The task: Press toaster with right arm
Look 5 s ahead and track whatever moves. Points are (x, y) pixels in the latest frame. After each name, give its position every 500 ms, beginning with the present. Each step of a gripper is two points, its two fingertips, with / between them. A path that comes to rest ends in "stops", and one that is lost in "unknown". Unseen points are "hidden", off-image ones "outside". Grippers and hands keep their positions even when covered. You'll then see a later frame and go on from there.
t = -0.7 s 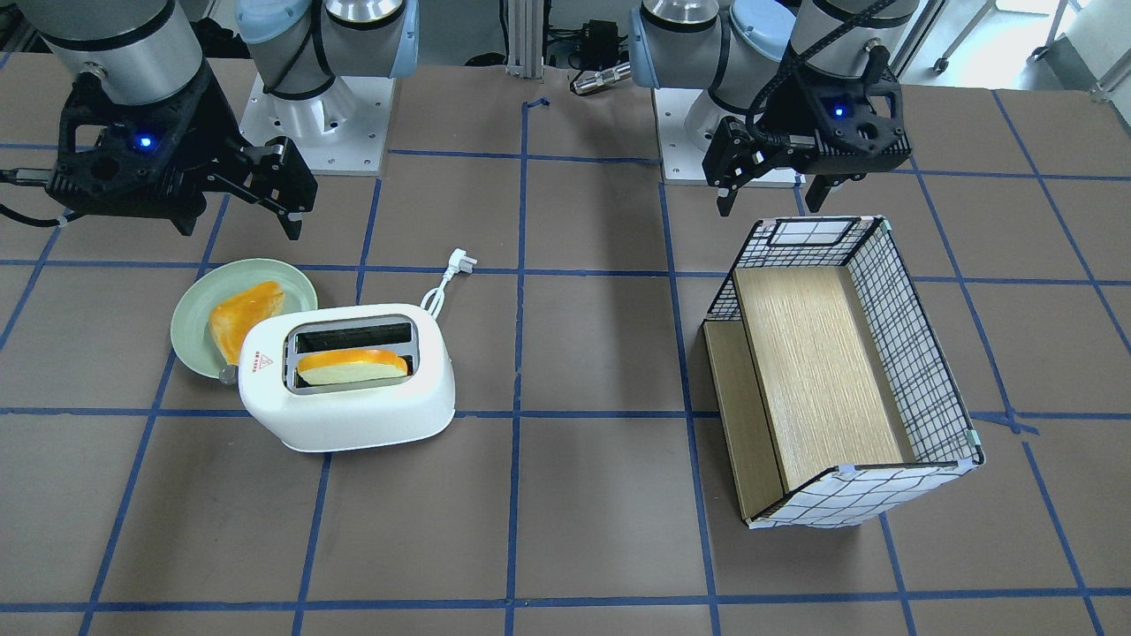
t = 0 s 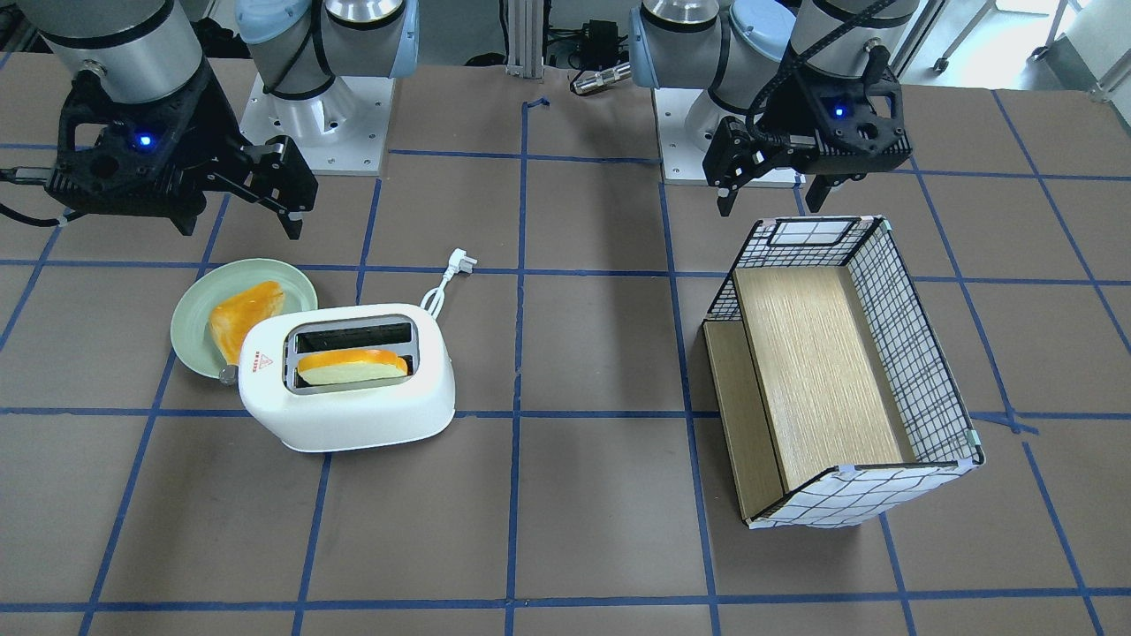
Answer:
robot's right gripper: (293, 232)/(195, 228) (291, 234)/(197, 230) (269, 244)/(225, 242) (242, 247)/(242, 247) (226, 289)/(225, 289) (195, 364)/(195, 364) (202, 378)/(202, 378) (220, 376)/(220, 376) (223, 381)/(223, 381) stops

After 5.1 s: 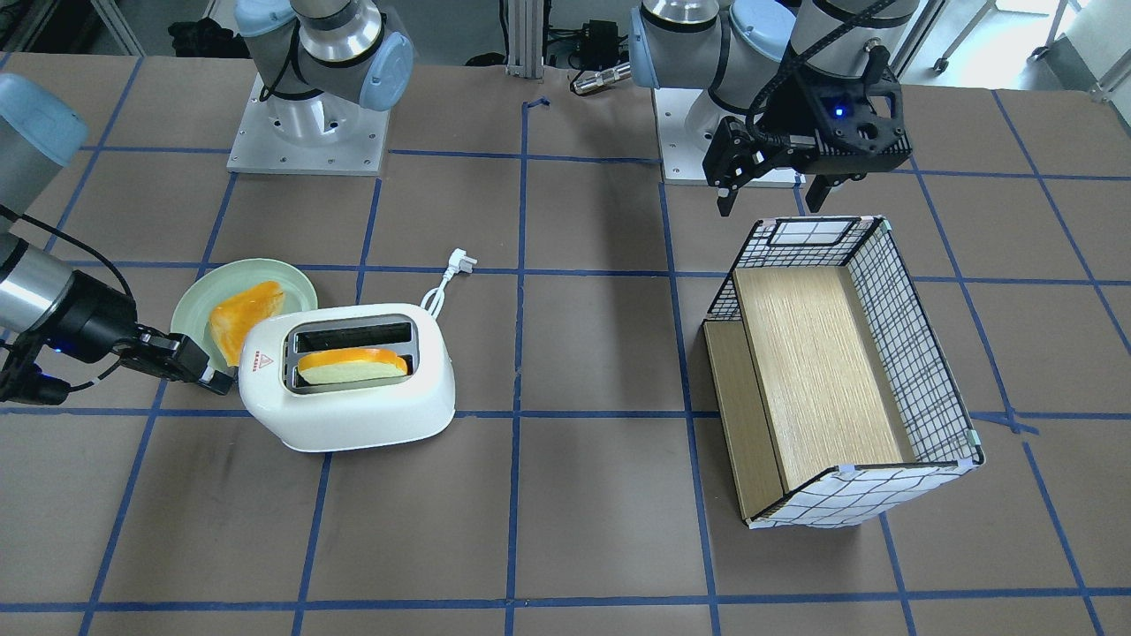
robot's right gripper: (229, 387)/(229, 387) (235, 392)/(235, 392) (237, 395)/(237, 395) (237, 397)/(237, 397) (238, 398)/(238, 398) (232, 399)/(232, 399) (190, 384)/(190, 384) (193, 354)/(192, 354) (210, 275)/(209, 275) (225, 231)/(219, 231) (259, 227)/(183, 219)

